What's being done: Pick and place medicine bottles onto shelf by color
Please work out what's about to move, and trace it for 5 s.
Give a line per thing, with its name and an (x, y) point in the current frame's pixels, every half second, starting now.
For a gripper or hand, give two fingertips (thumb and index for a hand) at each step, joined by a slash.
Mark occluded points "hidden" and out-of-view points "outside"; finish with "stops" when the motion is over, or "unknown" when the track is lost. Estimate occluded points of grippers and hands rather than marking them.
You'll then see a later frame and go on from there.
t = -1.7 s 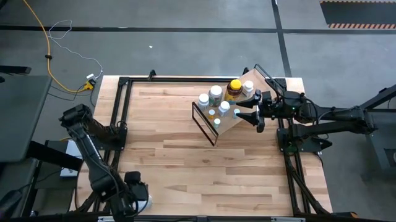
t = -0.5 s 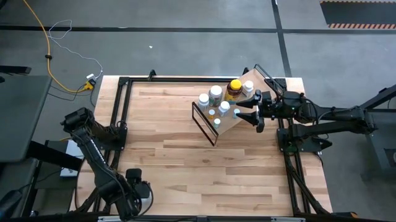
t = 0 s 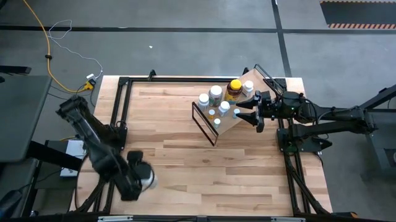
large white bottle: (147, 181) (168, 148) (185, 124) (191, 120) (192, 124) (193, 127) (194, 126) (193, 125) (198, 125) (234, 118) (256, 102)
robot's left gripper: (144, 174)/(142, 185) (164, 142)/(164, 153) (178, 116)/(180, 128) (184, 110)/(186, 122) (185, 113)/(186, 125) (186, 120)/(187, 131) (187, 117)/(188, 128) (187, 116)/(188, 128) (185, 119)/(185, 132) (174, 102)/(176, 116) (177, 97)/(178, 109)
robot's right gripper: (236, 114)/(236, 105) (237, 112)/(236, 104) (239, 104)/(238, 96) (228, 114)/(227, 103) (213, 119)/(210, 108) (203, 133)/(202, 118) (193, 136)/(193, 119) (190, 136)/(191, 120) (197, 135)/(197, 122) (232, 131)/(234, 121) (251, 102)/(259, 96)

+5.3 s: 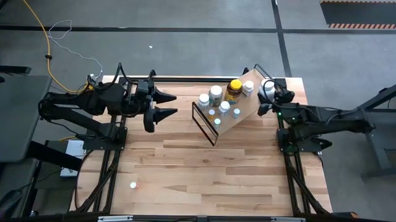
large white bottle: (267, 91) (267, 81) (267, 78) (266, 79) (265, 81) stops
robot's right gripper: (258, 94)/(267, 90) (258, 85)/(267, 81) (259, 80)/(266, 77) (257, 83)/(265, 80) (257, 83)/(265, 80) (257, 84)/(264, 81) (256, 86)/(264, 82) (256, 86)/(266, 81) (257, 85)/(269, 79) (264, 72)/(277, 65) (268, 71)/(269, 64)

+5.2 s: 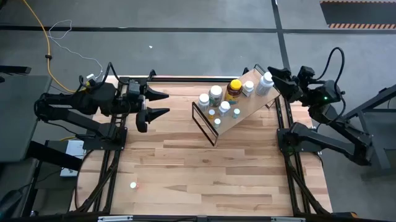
small pink bottle with white cap: (134, 185) (134, 185) (134, 185) hidden hidden hidden hidden hidden hidden (161, 155) (183, 136)
robot's left gripper: (169, 96)/(170, 109) (170, 101)/(169, 112) (153, 152)/(152, 164) (136, 176)/(135, 188) (134, 177)/(134, 189) (135, 179)/(134, 191) (133, 181)/(133, 189) (134, 182)/(134, 187) (138, 179)/(138, 185) (163, 154)/(163, 160) (195, 121)/(195, 127)
robot's right gripper: (270, 75)/(267, 67) (247, 97)/(241, 88) (243, 99)/(239, 89) (242, 99)/(239, 89) (241, 101)/(238, 91) stops

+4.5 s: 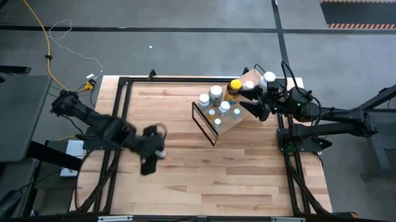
small pink bottle with white cap: (161, 155) (183, 136) (205, 118) (210, 113) hidden hidden hidden (213, 120) stops
robot's left gripper: (163, 154)/(163, 160) (195, 121)/(195, 127) (205, 113)/(206, 119) (206, 112)/(207, 118) (208, 114)/(210, 120) (208, 118)/(210, 123) (208, 117)/(210, 122) (210, 116)/(212, 122) (207, 113)/(209, 120) (204, 113)/(204, 113) (174, 110)/(174, 110)

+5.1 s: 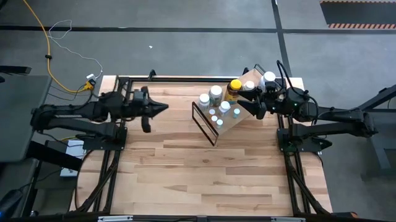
robot's left gripper: (169, 107)/(169, 107) (161, 114)/(161, 114) (157, 126)/(157, 126) stops
robot's right gripper: (237, 101)/(237, 93) (236, 101)/(236, 95) (235, 101)/(236, 101) (235, 106)/(235, 106) (236, 109)/(236, 109) (250, 114)/(250, 114) (254, 127)/(254, 127) (251, 129)/(251, 129) (247, 131)/(247, 131) stops

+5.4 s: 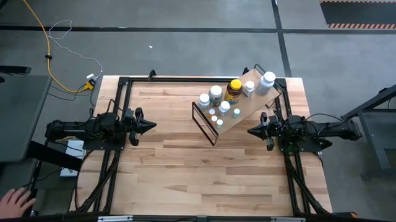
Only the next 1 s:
human hand: (0, 203)/(13, 190) (0, 208)/(7, 195) (0, 208)/(7, 196)

